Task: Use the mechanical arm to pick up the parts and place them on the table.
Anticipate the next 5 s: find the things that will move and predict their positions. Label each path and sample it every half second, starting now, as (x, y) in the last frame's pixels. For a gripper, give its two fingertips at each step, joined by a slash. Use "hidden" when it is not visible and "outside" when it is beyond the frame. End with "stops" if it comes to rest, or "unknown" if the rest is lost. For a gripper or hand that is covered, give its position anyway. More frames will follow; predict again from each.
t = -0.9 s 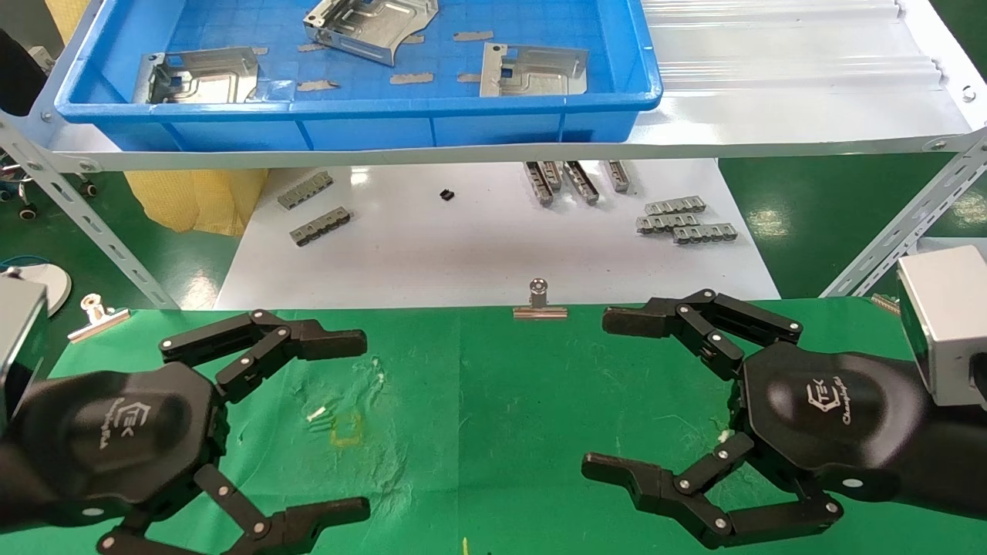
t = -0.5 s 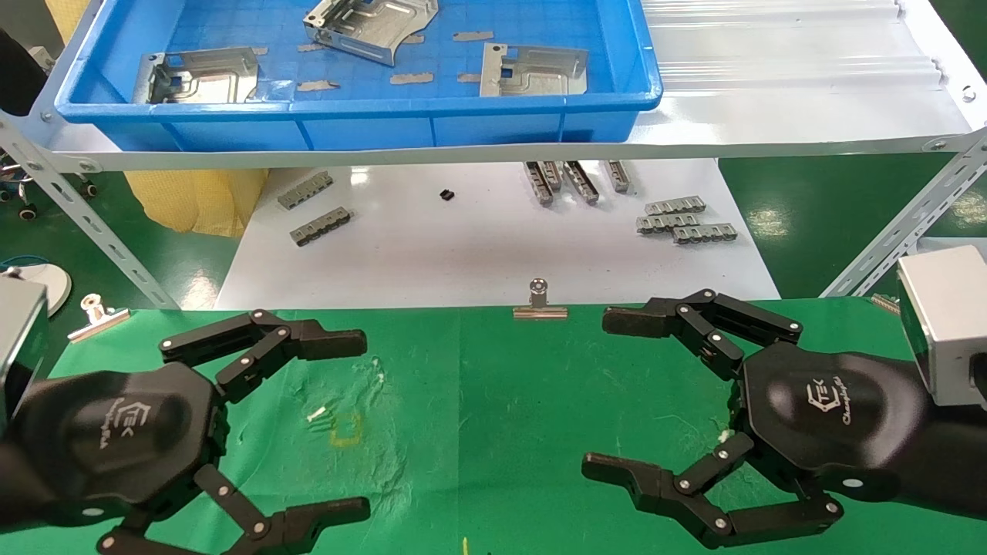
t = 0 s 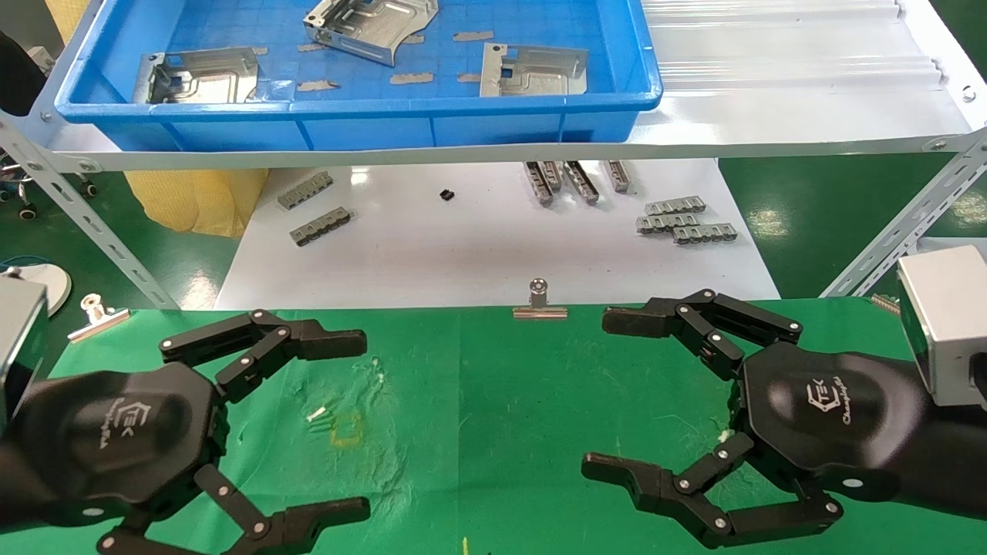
silver metal bracket with curved edge: (372, 20) (372, 20) (372, 20) (372, 20) (372, 20) (372, 20) (372, 20) (372, 20) (374, 20) (378, 4) (379, 133)
robot's left gripper: (385, 494)/(380, 357) (385, 494)/(380, 357) (385, 494)/(380, 357) (386, 490)/(380, 353) (423, 189)/(389, 108) outside (404, 7)/outside (389, 10)/outside (372, 10)/outside outside outside
robot's right gripper: (671, 437)/(671, 322) (663, 426)/(664, 329) (650, 401)/(652, 345) (645, 378)/(646, 363) (645, 374)/(645, 368) (645, 374)/(645, 368) (645, 374)/(645, 367) (647, 387)/(648, 356) (656, 413)/(657, 336) (668, 433)/(669, 324) (672, 437)/(671, 322)

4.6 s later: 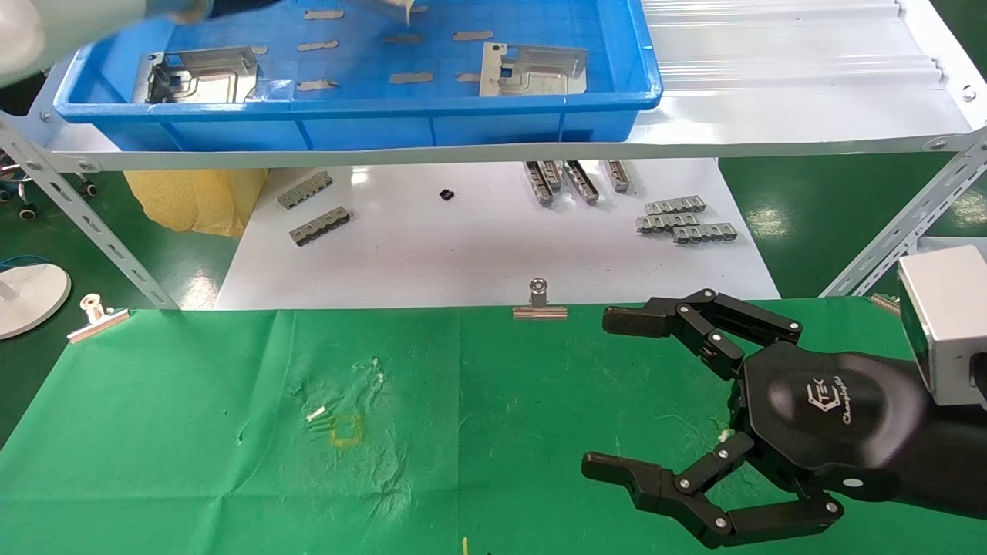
silver metal bracket with curved edge: (379, 0) (379, 166) (378, 331) (375, 403) (370, 413) (364, 422) stops
robot's left gripper: outside outside (438, 230)/(438, 217) (384, 365)/(385, 355) (383, 387)/(384, 377) (394, 370)/(393, 351) (400, 345)/(389, 302) (405, 354)/(389, 291) (403, 360)/(385, 286) (395, 388)/(379, 297) (387, 468)/(379, 342)

